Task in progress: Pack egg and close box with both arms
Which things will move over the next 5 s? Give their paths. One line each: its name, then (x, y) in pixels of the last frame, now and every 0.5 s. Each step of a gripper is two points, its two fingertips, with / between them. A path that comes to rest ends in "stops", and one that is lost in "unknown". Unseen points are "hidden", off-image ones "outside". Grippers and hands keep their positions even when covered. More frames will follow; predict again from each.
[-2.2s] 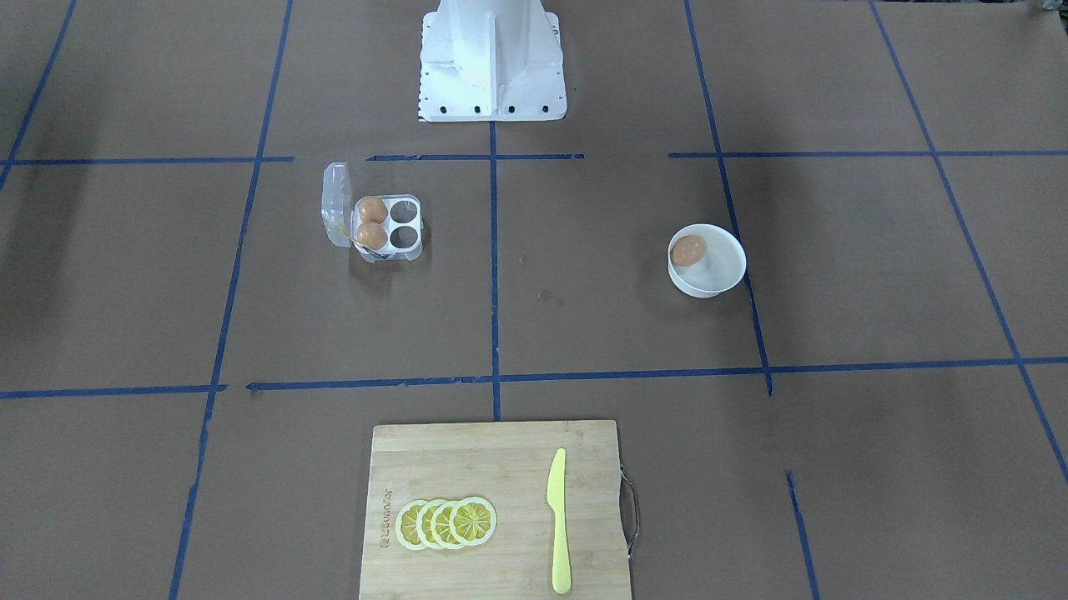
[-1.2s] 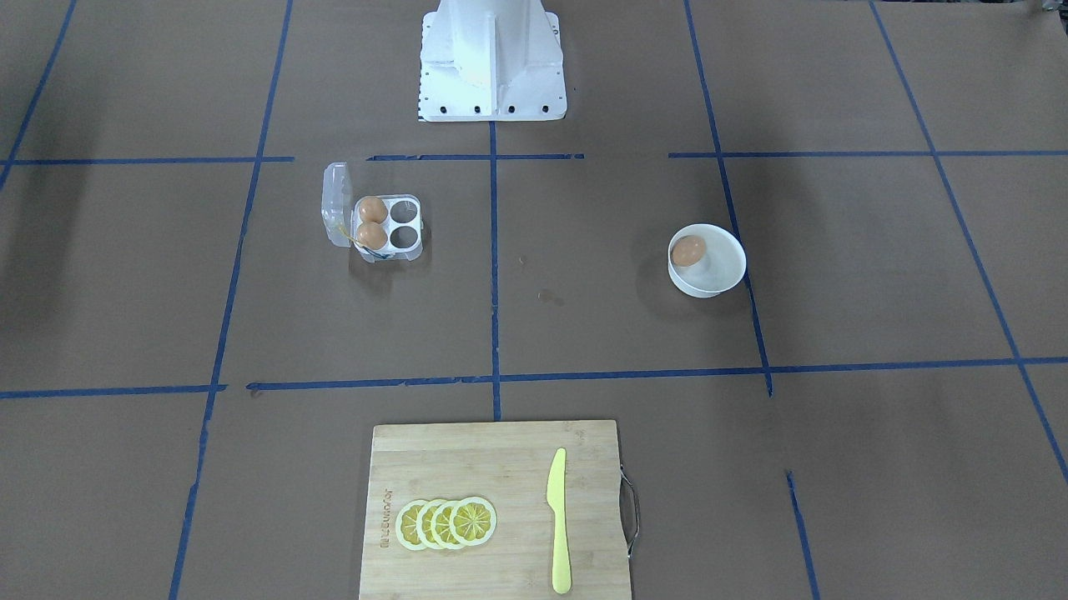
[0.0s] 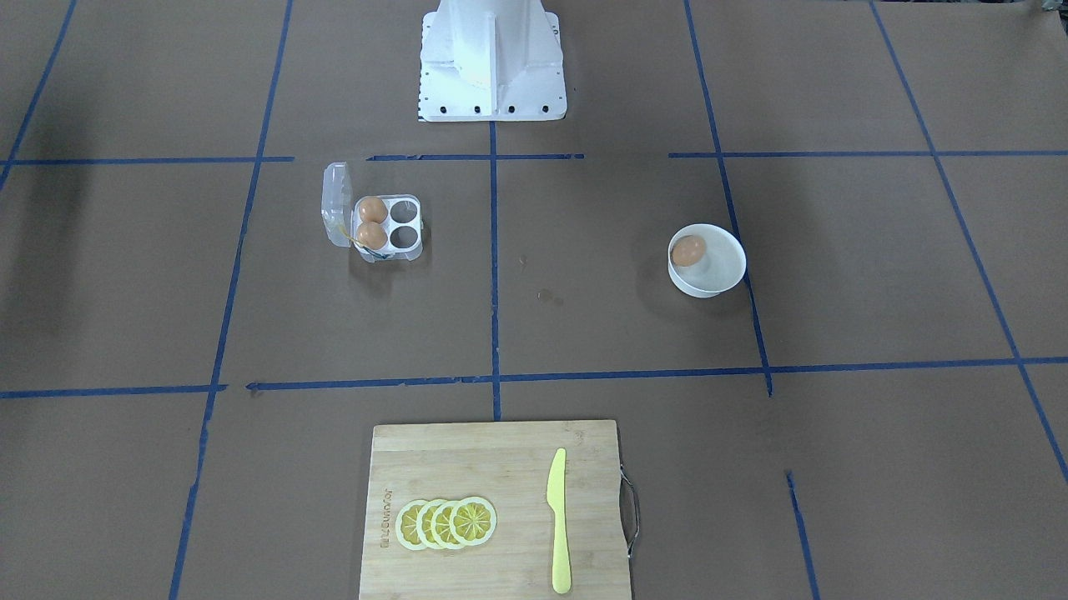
robot's left gripper: outside (1022, 274)/(953, 234) (863, 269)/(804, 233) (773, 261)/(722, 226) (751, 265)/(704, 237) (736, 273)/(695, 248) (729, 273)/(690, 249) (723, 269)/(685, 245) stops

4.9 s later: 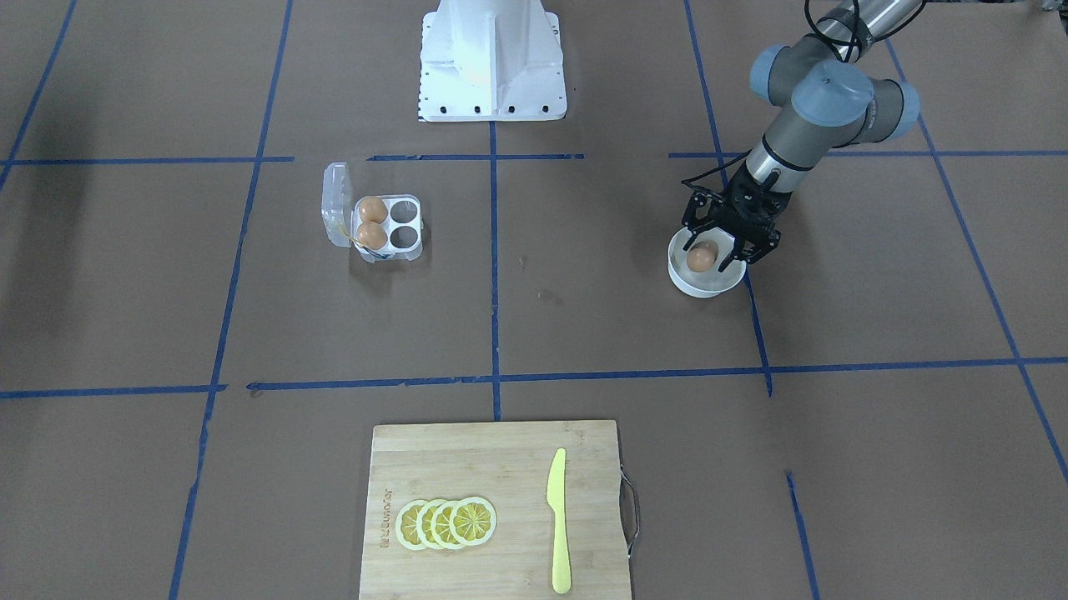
brown egg: (703, 257) (703, 257) (703, 257) (702, 252) (689, 246) (626, 231) (558, 220) (486, 211) (414, 202) (392, 199) (390, 198)
robot's left gripper: (720, 268)/(688, 248) (718, 269)/(687, 250) (713, 267)/(689, 252) (711, 261)/(687, 245) (699, 261)/(675, 241) (647, 241)/(625, 215) (557, 234)/(537, 206) (461, 209)/(445, 183) (416, 212)/(404, 190) (395, 212)/(386, 191) (395, 208)/(388, 187)

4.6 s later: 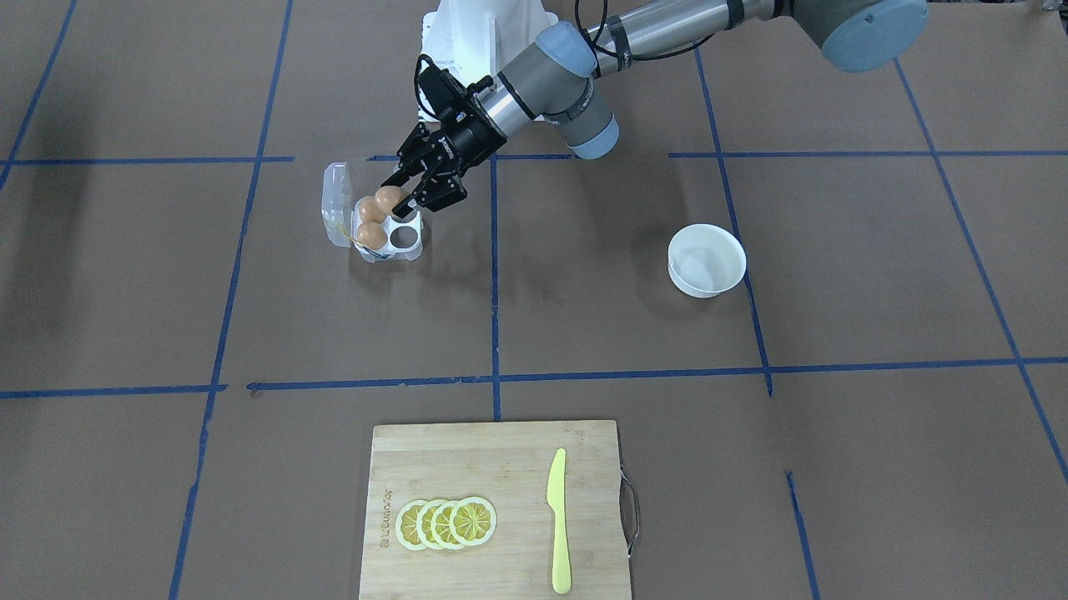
robot's left gripper: (393, 209)/(385, 188) (396, 209)/(389, 188) (398, 212)/(391, 191) (397, 209)/(390, 188) (396, 207)/(388, 183) (395, 206)/(385, 173) (394, 210)/(381, 172) (417, 203)/(386, 147) (594, 251)/(541, 195) (878, 298)/(800, 260) (1028, 279)/(954, 259)

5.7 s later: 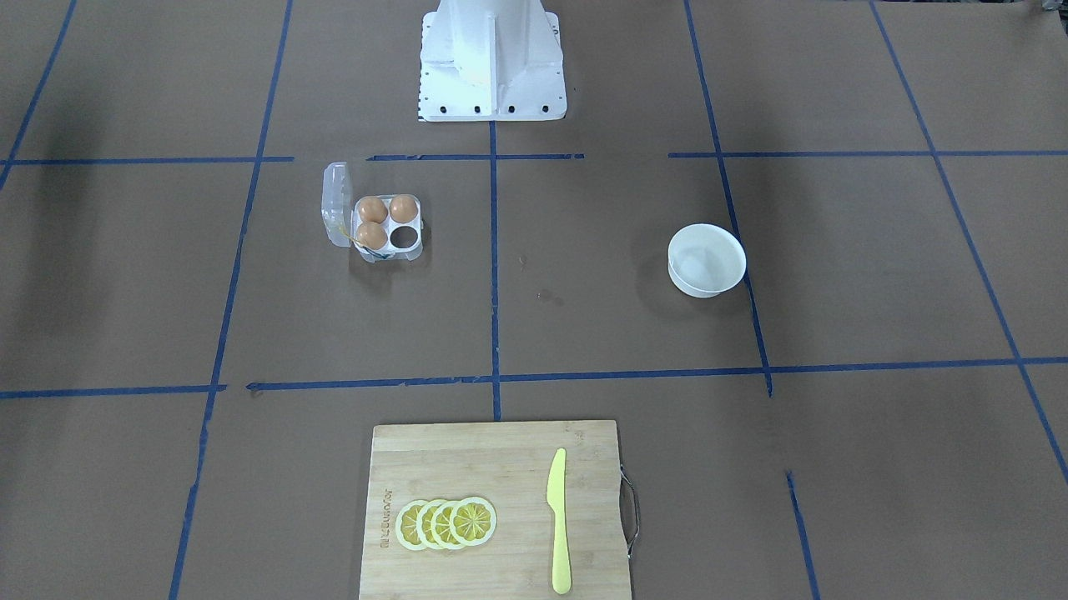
robot's right gripper: outside (101, 209)/(36, 226) (270, 207)/(212, 220) (387, 195)/(332, 208) (390, 198)/(334, 209) (315, 231)/(252, 236) (123, 246)/(46, 259) outside outside stops

